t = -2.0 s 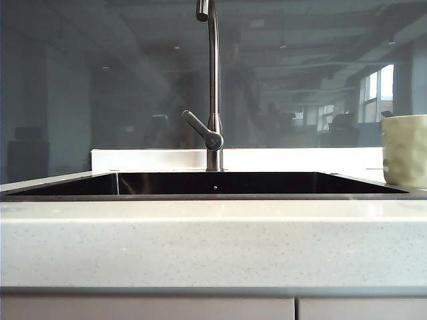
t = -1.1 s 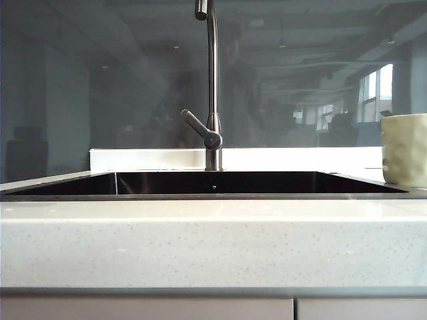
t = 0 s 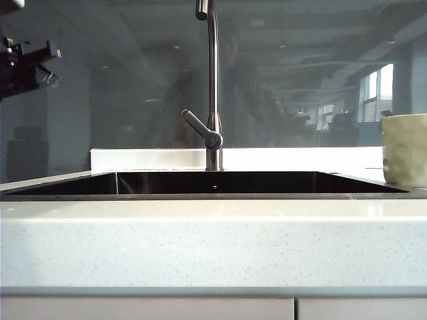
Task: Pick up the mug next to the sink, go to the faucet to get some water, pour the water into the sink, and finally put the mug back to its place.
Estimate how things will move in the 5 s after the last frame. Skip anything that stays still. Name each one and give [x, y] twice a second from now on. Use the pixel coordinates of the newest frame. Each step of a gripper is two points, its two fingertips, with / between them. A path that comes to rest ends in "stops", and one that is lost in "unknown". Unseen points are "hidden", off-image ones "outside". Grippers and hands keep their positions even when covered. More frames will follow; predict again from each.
cream ceramic mug: [411, 151] [411, 151] [411, 151] [411, 151] [411, 151] [411, 151] [411, 151] [411, 151] [410, 140] [389, 106] [309, 55]
robot's left gripper: [60, 79]/[60, 79] [70, 91]/[71, 91] [77, 91]/[77, 91] [77, 91]/[77, 91] [77, 91]/[77, 91] [77, 91]/[77, 91] [77, 91]/[77, 91] [77, 91]/[77, 91] [77, 91]/[77, 91] [78, 93]/[79, 93] [133, 122]/[141, 118]
robot's right gripper: outside outside outside outside outside outside outside outside outside outside [345, 60]/[347, 61]

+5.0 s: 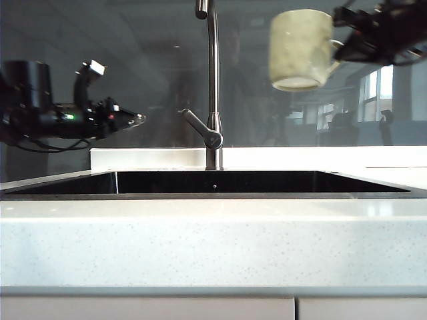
cream ceramic mug: [302, 51] [259, 48] [218, 55] [204, 40] [204, 29] [205, 30] [205, 32] [205, 33] [205, 35] [207, 38] [232, 52]
robot's left gripper: [137, 122]/[144, 119] [165, 126]/[174, 119] [181, 109]/[191, 103] [184, 110]/[194, 104] [191, 112]/[199, 105] [195, 113]/[200, 105] [187, 110]/[198, 107] [186, 112]/[197, 109] [182, 115]/[195, 113] [173, 110]/[190, 109] [163, 97]/[163, 87]
robot's right gripper: [338, 57]/[340, 58] [290, 52]/[292, 53] [244, 62]/[246, 62] [236, 42]/[237, 42] [236, 31]/[238, 32] [237, 32]/[239, 33] [237, 33]/[239, 33] [237, 34]/[239, 34] [237, 35]/[239, 36] [237, 36]/[239, 36] [264, 50]/[266, 50]

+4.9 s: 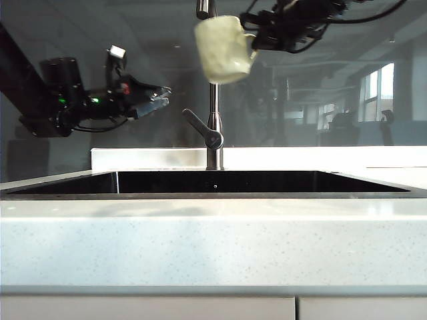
cream ceramic mug: [223, 49] [271, 63] [276, 62] [282, 57] [269, 42] [267, 29] [335, 46] [406, 101] [403, 137] [398, 147] [398, 147]
robot's left gripper: [167, 100]/[168, 91] [162, 94]/[160, 83] stops
robot's right gripper: [256, 47]/[258, 47] [287, 34]/[288, 32] [269, 27]/[269, 25] [263, 23]/[262, 21] [246, 11]/[246, 9] outside [373, 27]/[376, 26] outside outside outside outside

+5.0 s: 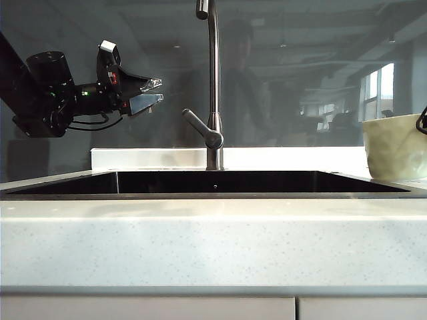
robot's left gripper: [162, 96]/[161, 84] [162, 96]/[161, 84] [162, 96]/[161, 84] [162, 96]/[161, 83] [162, 96]/[161, 83] [162, 96]/[161, 83] [162, 96]/[161, 84] [157, 72]/[156, 50] outside outside outside

